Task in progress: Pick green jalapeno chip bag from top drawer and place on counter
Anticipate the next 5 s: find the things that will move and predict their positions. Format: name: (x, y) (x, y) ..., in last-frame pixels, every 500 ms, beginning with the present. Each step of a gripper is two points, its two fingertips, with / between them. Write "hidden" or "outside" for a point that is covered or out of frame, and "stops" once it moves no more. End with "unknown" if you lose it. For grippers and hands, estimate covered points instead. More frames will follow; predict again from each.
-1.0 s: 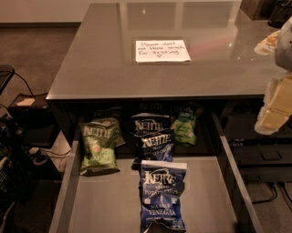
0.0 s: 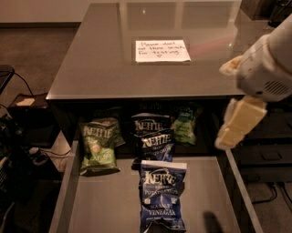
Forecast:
robot gripper: (221, 146)/(221, 71) (182, 151)/(191, 83) (169, 152)/(181, 87) (160, 152)/(173, 90) (138, 150)/(151, 96) (124, 151)/(138, 99) (115, 157)/(129, 107) (106, 161)/(118, 118) (98, 153)/(104, 132) (97, 150)/(103, 125) (97, 150)/(102, 121)

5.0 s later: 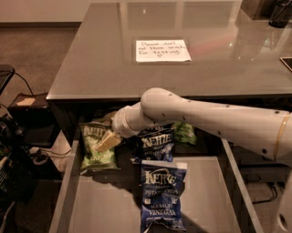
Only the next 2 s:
green jalapeno chip bag: (99, 148) (99, 148) (99, 148) (97, 151) (96, 153)
robot gripper: (97, 150)/(102, 121) (96, 150)/(102, 120) (94, 152)/(100, 122) (93, 152)/(97, 131) (93, 148)/(96, 140)

